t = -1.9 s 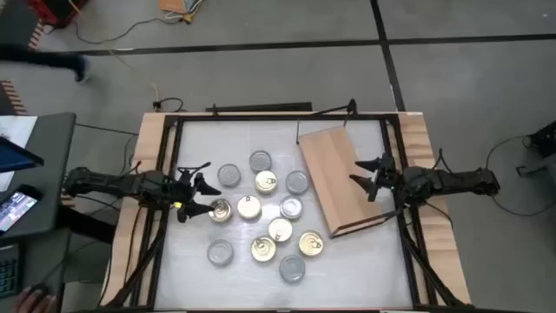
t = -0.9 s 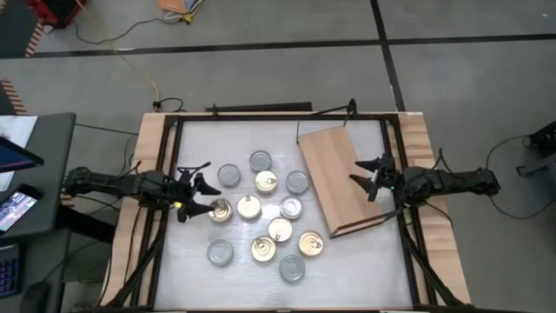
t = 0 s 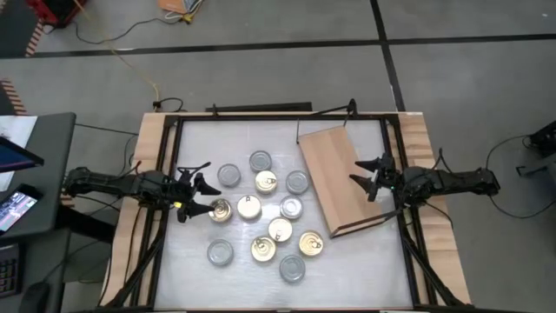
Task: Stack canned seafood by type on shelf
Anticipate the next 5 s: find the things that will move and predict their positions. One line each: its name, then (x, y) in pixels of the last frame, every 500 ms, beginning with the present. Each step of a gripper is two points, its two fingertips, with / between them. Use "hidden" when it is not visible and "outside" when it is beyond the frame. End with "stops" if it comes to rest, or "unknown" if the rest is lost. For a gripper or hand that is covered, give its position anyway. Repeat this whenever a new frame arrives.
robot's left gripper: (221, 195)/(216, 210) (221, 195)/(216, 210) (221, 189)/(218, 204) (221, 189)/(218, 203) (221, 182)/(219, 197) (227, 186)/(224, 204) (238, 205)/(235, 225) (247, 230)/(244, 247) (260, 248)/(255, 263) (262, 251)/(255, 266) (259, 254)/(253, 263)
robot's right gripper: (350, 175)/(355, 163) (350, 175)/(355, 163) (350, 175)/(355, 163) (350, 175)/(355, 162) (350, 178)/(353, 165) (340, 177)/(343, 162) (325, 196)/(328, 181) (315, 203)/(318, 187) (311, 208)/(313, 191) (308, 217)/(304, 200) (306, 213)/(303, 196)

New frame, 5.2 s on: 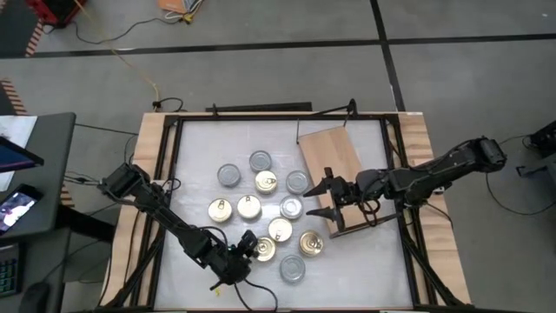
gold pull-tab can: (263, 250) (266, 235) (263, 238) (261, 249) (262, 250) hidden hidden hidden hidden (326, 164) (329, 164)
robot's left gripper: (258, 255)/(253, 261) (257, 241)/(257, 241) (252, 248)/(252, 248) (257, 256)/(255, 261) (272, 249)/(264, 265) (273, 240)/(262, 255) (263, 235)/(251, 247) (268, 226)/(261, 233) (311, 170)/(309, 180) (331, 153)/(332, 161) (333, 156)/(335, 163)
robot's right gripper: (306, 213)/(303, 196) (306, 213)/(303, 196) (306, 213)/(303, 196) (306, 213)/(303, 196) (310, 215)/(307, 198) (328, 207)/(324, 189) (326, 200)/(323, 182) (332, 187)/(331, 170) (348, 160)/(350, 144) (363, 152)/(368, 137) (365, 153)/(370, 139)

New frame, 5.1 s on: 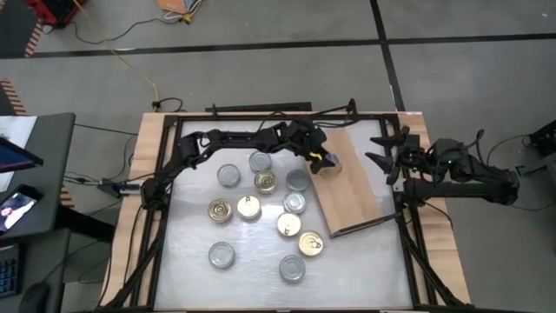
gold pull-tab can: (329, 163) (326, 162) (323, 161) (323, 160) (323, 160) (322, 158) (317, 153) (316, 154) (321, 160) (330, 167) (337, 172)
robot's left gripper: (332, 156)/(335, 164) (330, 147)/(332, 159) (326, 150)/(326, 170) (319, 146)/(323, 165) (321, 154)/(323, 165) (316, 149)/(320, 154) (315, 146)/(321, 152) (313, 149)/(317, 160) (323, 162)/(325, 169) (333, 165)/(336, 171) (336, 171)/(340, 176)
robot's right gripper: (366, 153)/(370, 139) (365, 154)/(369, 140) (365, 154)/(369, 140) (357, 155)/(362, 140) (358, 154)/(362, 140) (362, 154)/(366, 139) (362, 155)/(366, 140) (363, 155)/(366, 140) (365, 155)/(368, 140) (377, 153)/(379, 138) (377, 155)/(379, 140)

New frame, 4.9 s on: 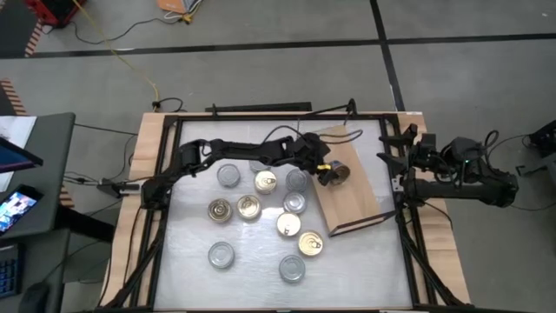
robot's left gripper: (334, 172)/(339, 177) (334, 168)/(339, 174) (327, 155)/(335, 163) (338, 161)/(338, 178) (341, 160)/(341, 177) (326, 155)/(328, 170) (305, 169)/(306, 182) (267, 177)/(269, 190) (250, 207)/(248, 220) (232, 243)/(229, 256) (237, 248)/(235, 260)
robot's right gripper: (377, 154)/(379, 139) (377, 157)/(378, 141) (377, 158)/(377, 142) (377, 158)/(378, 142) (368, 159)/(369, 143) (364, 165)/(365, 149) (361, 156)/(368, 142) (322, 167)/(327, 153) (294, 184)/(296, 168) stops

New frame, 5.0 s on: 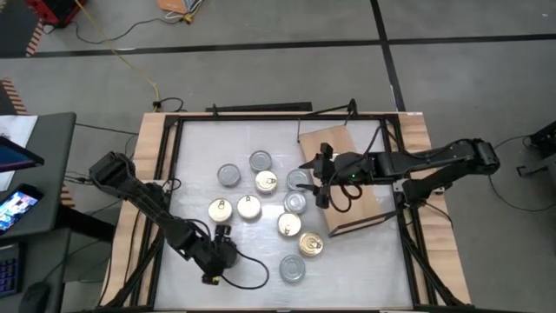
silver can: hidden (249, 223) (249, 223) (249, 223) (247, 227) (246, 229) (251, 225) (252, 223) (254, 225) (261, 243) (261, 241)
gold pull-tab can: (248, 208) (248, 199) (248, 199) (248, 199) (247, 196) stops
robot's left gripper: (237, 248)/(235, 260) (256, 220)/(256, 233) (251, 227)/(249, 238) (247, 227)/(245, 237) (244, 228)/(244, 228) (240, 236)/(240, 236) (249, 239)/(249, 240) (249, 226)/(252, 241) (250, 215)/(254, 233) (253, 230)/(255, 249) (256, 241)/(249, 254)
robot's right gripper: (296, 186)/(298, 168) (300, 194)/(301, 176) (301, 189)/(304, 172) (302, 190)/(304, 173) (301, 191)/(304, 173) (301, 191)/(304, 173) (302, 191)/(304, 173) (305, 192)/(307, 174) (310, 196)/(312, 178) stops

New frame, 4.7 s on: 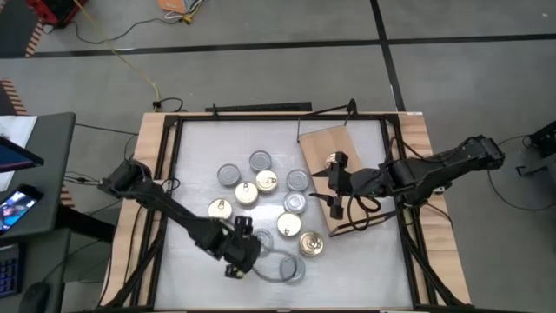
silver can: (261, 242) (261, 241) (265, 237) (269, 234) (273, 230) (279, 242) (279, 242) hidden hidden (293, 204) (313, 187)
robot's left gripper: (254, 237)/(250, 257) (259, 237)/(253, 245) (261, 231)/(261, 232) (259, 225)/(259, 226) (258, 243)/(258, 243) (278, 236)/(271, 254) (289, 238)/(277, 254) (284, 228)/(272, 242) (273, 225)/(269, 231) (291, 202)/(289, 209) (318, 183)/(318, 189)
robot's right gripper: (310, 194)/(312, 176) (310, 194)/(312, 176) (310, 194)/(312, 176) (310, 194)/(312, 176) (310, 194)/(312, 176) (311, 195)/(314, 177) (316, 207)/(318, 189) (317, 211)/(318, 192) (318, 209)/(318, 190) (330, 194)/(333, 177) (348, 164)/(355, 149)

